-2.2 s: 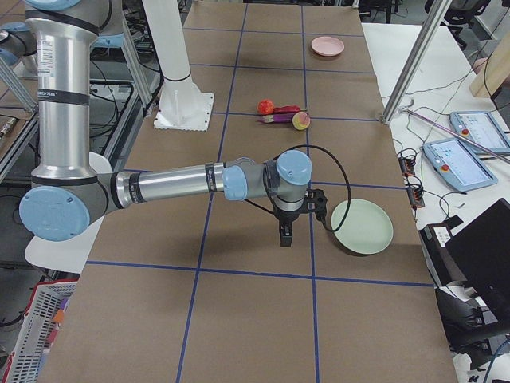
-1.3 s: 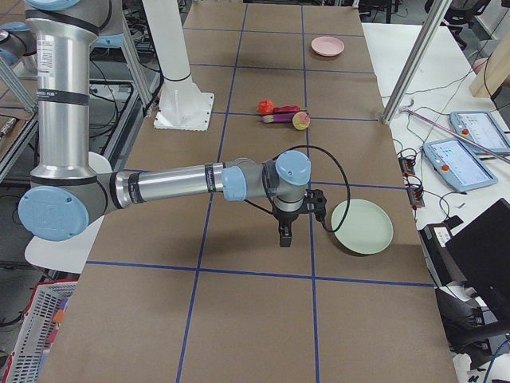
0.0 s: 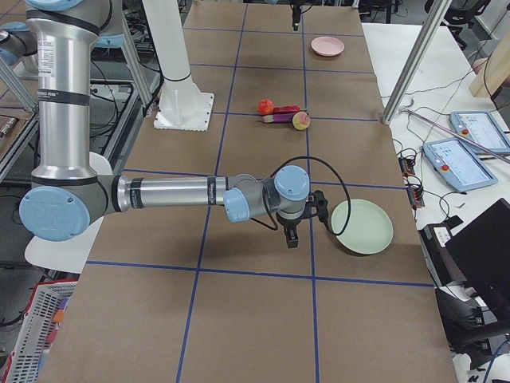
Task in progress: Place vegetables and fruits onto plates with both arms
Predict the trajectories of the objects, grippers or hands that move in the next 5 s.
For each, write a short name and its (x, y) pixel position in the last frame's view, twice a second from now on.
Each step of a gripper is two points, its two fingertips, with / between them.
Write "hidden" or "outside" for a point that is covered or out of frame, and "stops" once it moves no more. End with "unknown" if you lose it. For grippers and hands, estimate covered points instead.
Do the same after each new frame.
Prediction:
red chili pepper: (287, 109) (287, 109) (287, 109) (287, 109) (287, 109) (287, 109) (293, 104) (312, 85) (325, 56) (327, 50) (329, 46)
robot's left gripper: (294, 29)/(295, 32) (295, 49)/(297, 53) (291, 79)/(291, 86) (287, 98)/(287, 107) (285, 103)/(284, 112) (285, 107)/(285, 114) (290, 107)/(290, 110) (310, 86)/(311, 89) (322, 58)/(322, 60) (325, 39)/(325, 42) (322, 36)/(322, 41)
robot's right gripper: (286, 216)/(291, 242) (285, 215)/(290, 240) (286, 210)/(292, 235) (286, 210)/(292, 234) (286, 209)/(292, 234) (286, 210)/(291, 235) (286, 210)/(292, 234) (295, 190)/(300, 213) (304, 153)/(306, 173) (299, 123)/(298, 141) (295, 112)/(292, 127)

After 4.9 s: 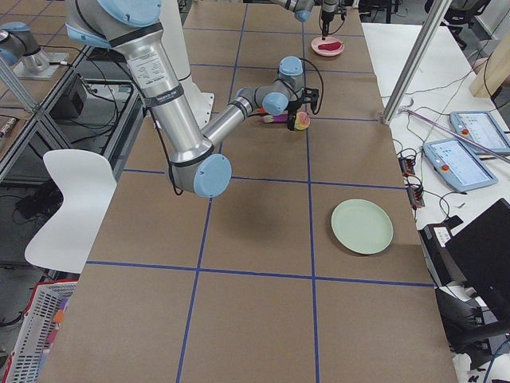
yellow-pink peach: (301, 120) (301, 120) (301, 120) (301, 120) (301, 120) (309, 125) (322, 131) (334, 145) (344, 175) (355, 205) (362, 227)
robot's left gripper: (323, 36)/(323, 41) (323, 33)/(322, 42) (323, 33)/(323, 42) (323, 33)/(323, 42) (323, 33)/(323, 42) (323, 33)/(323, 42) (324, 38)/(325, 48) (320, 56)/(322, 65) (313, 77)/(317, 86) (307, 89)/(310, 99) (302, 95)/(306, 105)
robot's right gripper: (295, 113)/(293, 130) (299, 109)/(293, 123) (301, 109)/(293, 124) (303, 111)/(296, 125) (305, 113)/(298, 127) (306, 115)/(299, 128) (322, 121)/(315, 134) (347, 149)/(342, 162) (362, 189)/(357, 203) (365, 216)/(358, 230) (366, 221)/(357, 238)

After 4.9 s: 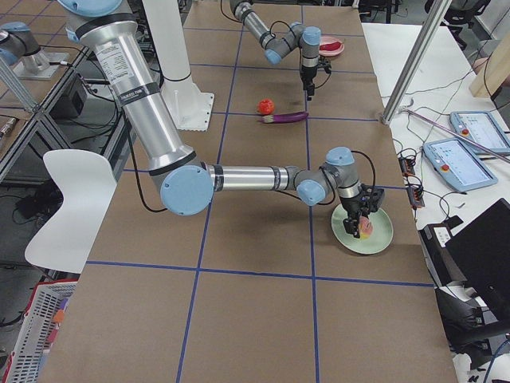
purple eggplant: (284, 118) (284, 118) (284, 118) (284, 118) (295, 111) (306, 105) (314, 83) (321, 60) (326, 45) stops
yellow-pink peach: (363, 227) (360, 226) (358, 224) (356, 222) (353, 227) stops
robot's left gripper: (304, 92)/(308, 102) (294, 102)/(297, 113) (284, 111)/(286, 122) (284, 114)/(285, 123) (285, 118)/(286, 123) (303, 107)/(305, 111) (328, 79)/(330, 83) (333, 51)/(335, 55) (323, 46)/(323, 50) stops
robot's right gripper: (366, 222)/(357, 237) (365, 212)/(356, 230) (359, 197)/(350, 216) (350, 186)/(341, 206) (344, 182)/(335, 202) (344, 179)/(335, 199) (340, 164)/(331, 184) (332, 152)/(324, 172) (330, 149)/(322, 168) stops

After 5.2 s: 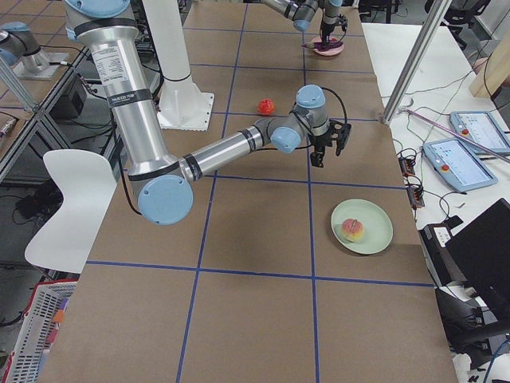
red pomegranate: (265, 107) (265, 107) hidden hidden hidden (265, 107) (265, 107) (265, 107) (265, 107) (281, 109) (304, 121)
robot's left gripper: (322, 45)/(323, 49) (324, 42)/(324, 50) (328, 36)/(330, 46) (331, 35)/(332, 45) stops
robot's right gripper: (329, 147)/(321, 166) (328, 146)/(320, 165) (315, 131)/(306, 149) (286, 110)/(276, 125) (265, 98)/(256, 113) (261, 92)/(254, 108) (265, 96)/(258, 111) (269, 97)/(263, 112) (270, 99)/(264, 114) (277, 100)/(270, 113) (307, 111)/(299, 124)

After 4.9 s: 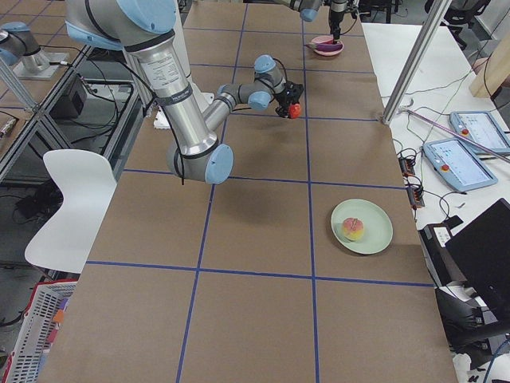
red pomegranate: (292, 110) (334, 150) (363, 181) (368, 194) (373, 208) (377, 217) hidden hidden hidden hidden (357, 209)
robot's left gripper: (331, 36)/(334, 45) (330, 38)/(334, 47) (328, 42)/(332, 51) (328, 42)/(332, 51) (328, 41)/(332, 50) (325, 34)/(328, 42) (318, 21)/(318, 28) (307, 11)/(305, 18) (305, 3)/(302, 10) outside/(298, 3) outside/(296, 3)
robot's right gripper: (296, 105)/(289, 118) (340, 139)/(332, 152) (372, 182)/(362, 195) (372, 200)/(362, 213) (372, 198)/(360, 212) (378, 187)/(367, 205) (369, 188)/(363, 211) (351, 203)/(350, 229) (329, 223)/(332, 251) (310, 230)/(314, 258) (304, 227)/(307, 254)

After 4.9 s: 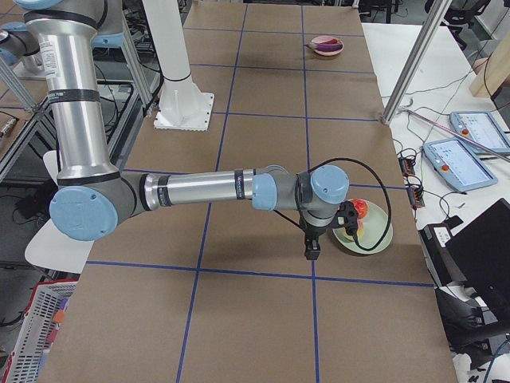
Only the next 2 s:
robot's right gripper: (305, 227)/(308, 254) (303, 226)/(306, 253) (296, 222)/(300, 249) (294, 218)/(299, 244) (287, 221)/(292, 246)

